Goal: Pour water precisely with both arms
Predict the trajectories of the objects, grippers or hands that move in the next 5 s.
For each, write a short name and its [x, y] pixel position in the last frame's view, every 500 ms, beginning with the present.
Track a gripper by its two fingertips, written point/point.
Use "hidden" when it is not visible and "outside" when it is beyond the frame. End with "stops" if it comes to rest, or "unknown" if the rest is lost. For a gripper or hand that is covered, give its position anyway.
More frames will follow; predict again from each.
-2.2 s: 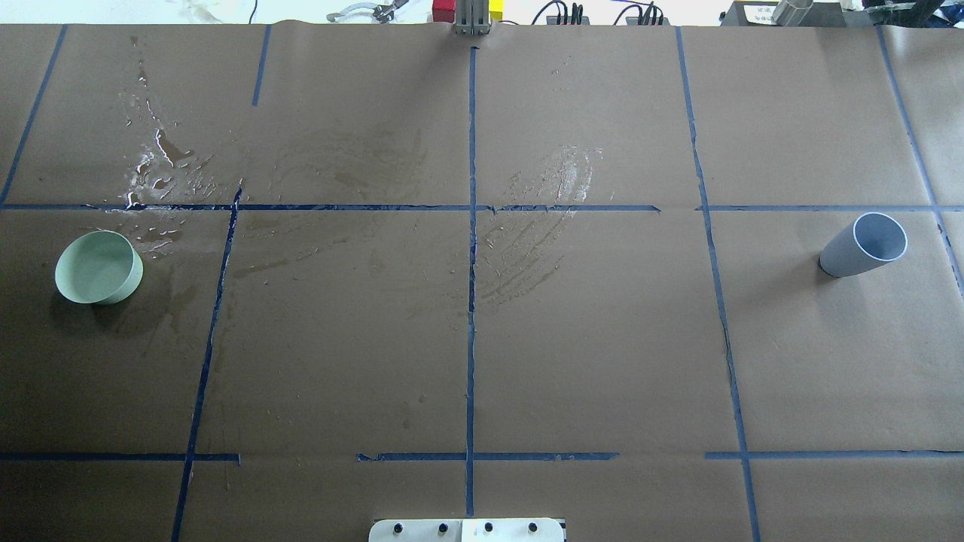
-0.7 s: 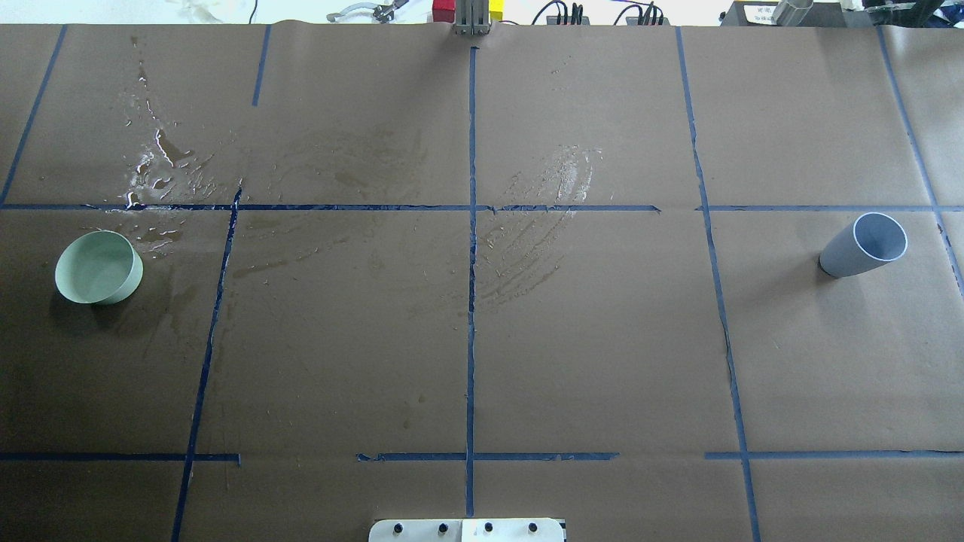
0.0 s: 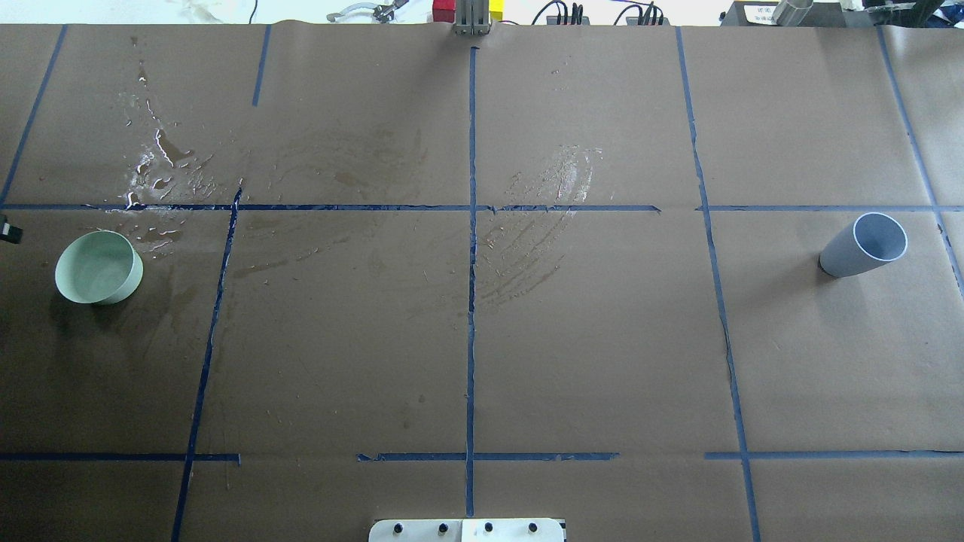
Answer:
light green bowl: [99, 268] [99, 268] [99, 268] [144, 246] [190, 223] [236, 200] [339, 218] [428, 234] [460, 238] stops
robot's left gripper: outside/[10, 236] [24, 269]/[73, 264] [49, 273]/[74, 269] [70, 274]/[72, 273] [115, 245]/[116, 245] [200, 211]/[201, 211] [309, 218]/[310, 218] [395, 244]/[396, 244] [424, 246]/[425, 246] [427, 253]/[429, 252] [411, 254]/[438, 248]

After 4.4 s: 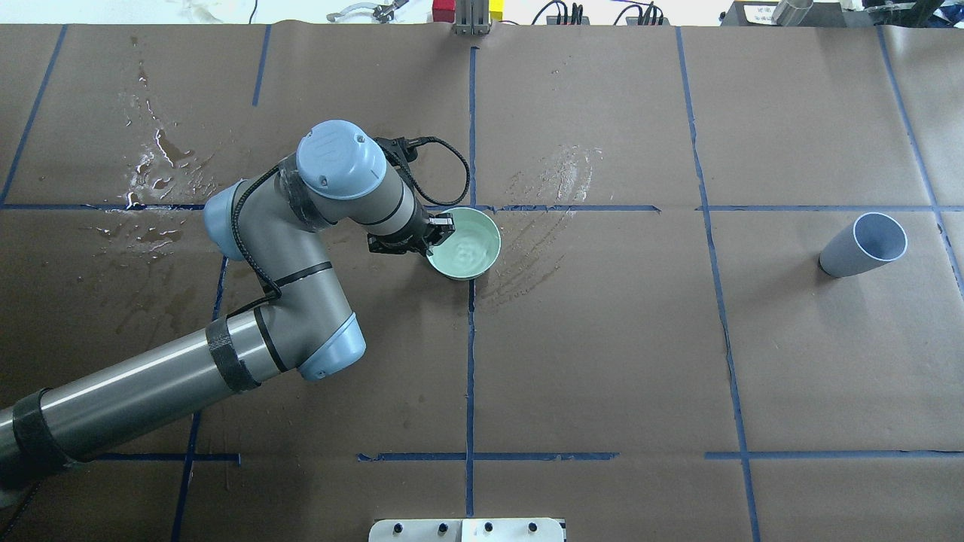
robot's left gripper: [427, 252]/[428, 251] [417, 255]/[437, 250] [370, 248]/[426, 239] [316, 245]/[375, 240] [309, 245]/[369, 240] stops
robot's right gripper: outside outside outside outside [908, 232]/outside [868, 278]/[928, 273] [859, 289]/[918, 288] [841, 284]/[897, 285] [833, 273]/[889, 274] [829, 262]/[885, 263] [821, 254]/[877, 256]

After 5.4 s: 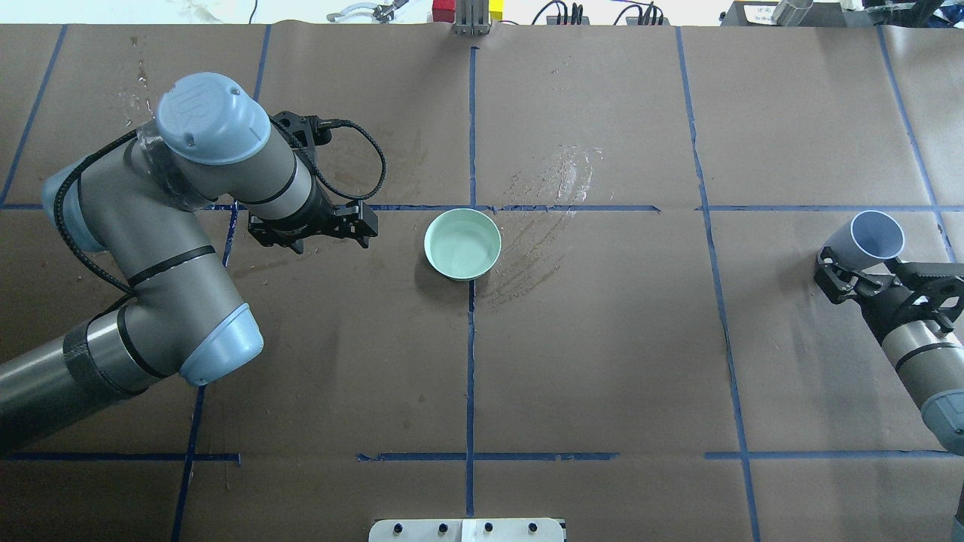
tall blue cup: [862, 244] [862, 244] [862, 241] [863, 237] [865, 232] [835, 214] [786, 197] [692, 187] [605, 180] [550, 186] [540, 191]
robot's right gripper: [824, 251]/[881, 253] [830, 245]/[888, 248] [831, 236]/[888, 238] [832, 234]/[884, 236] [833, 226]/[885, 225] [810, 210]/[866, 200] [752, 191]/[808, 171] [674, 183]/[726, 160] [575, 187]/[622, 159] [529, 195]/[565, 163] [516, 200]/[543, 168]

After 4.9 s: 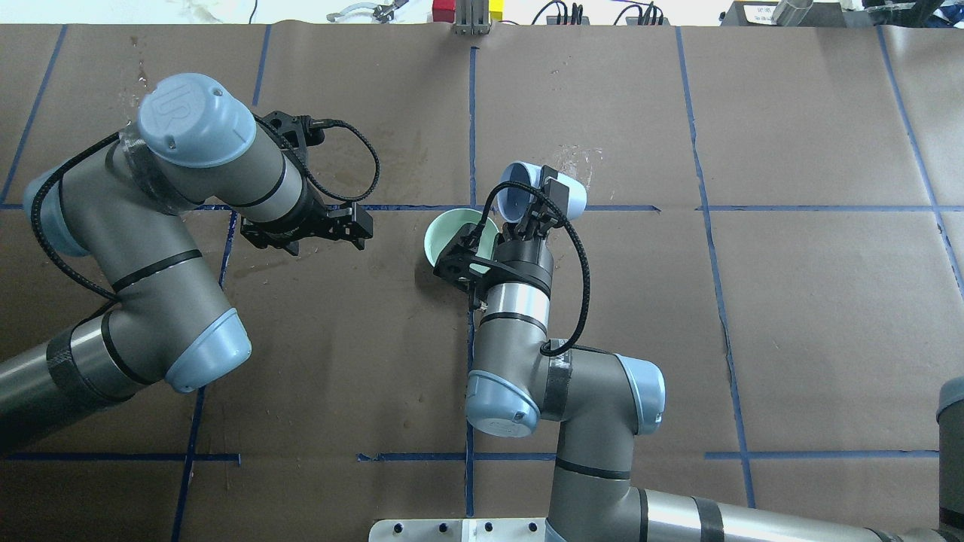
tall blue cup: [542, 191] [532, 190] [531, 190] [529, 190] [529, 190] [527, 190] [527, 190] [524, 188] [518, 187] [517, 184] [555, 174]
robot's right gripper: [518, 200]/[547, 168] [511, 198]/[530, 165] [513, 197]/[522, 164] [515, 198]/[517, 165] [515, 199]/[513, 167] [514, 199]/[512, 167] [514, 199]/[512, 167] [511, 198]/[510, 165] [498, 193]/[509, 160] [493, 194]/[535, 169] [542, 166]/[597, 160]

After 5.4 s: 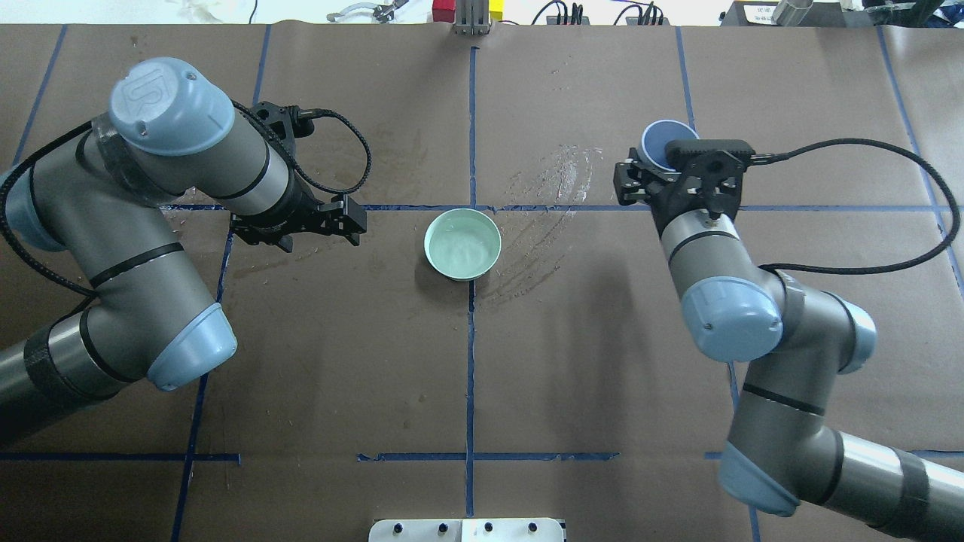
tall blue cup: [663, 155] [739, 177] [855, 210] [890, 228] [899, 235] stops
robot's right gripper: [634, 154]/[690, 154] [765, 178]/[819, 182] [825, 201]/[875, 206] [866, 221]/[916, 225] [872, 227]/[921, 230] [867, 225]/[924, 229] [864, 219]/[922, 223] [881, 200]/[939, 206] [904, 179]/outside [949, 147]/outside outside

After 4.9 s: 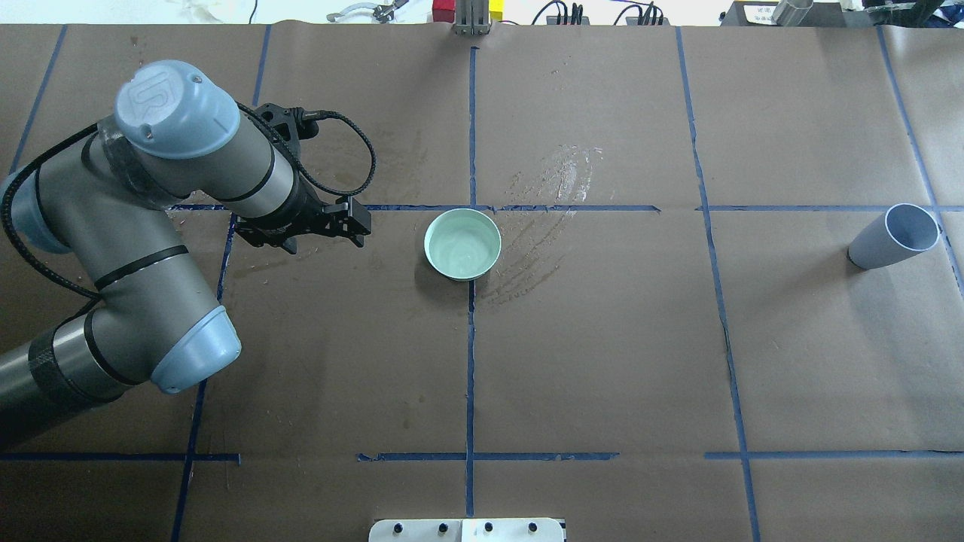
light green bowl: [462, 244] [462, 244] [462, 244] [462, 244] [462, 244] [462, 244] [462, 244] [464, 245] [465, 238] [426, 216] [361, 186]
robot's left gripper: [299, 249]/[360, 243] [306, 250]/[368, 244] [334, 255]/[394, 248] [367, 250]/[423, 237] [385, 249]/[438, 233] [396, 261]/[448, 245] [411, 262]/[442, 253] [430, 257]/[431, 257] [430, 254]/[431, 253] [413, 227]/[414, 226] [329, 197]/[330, 197]

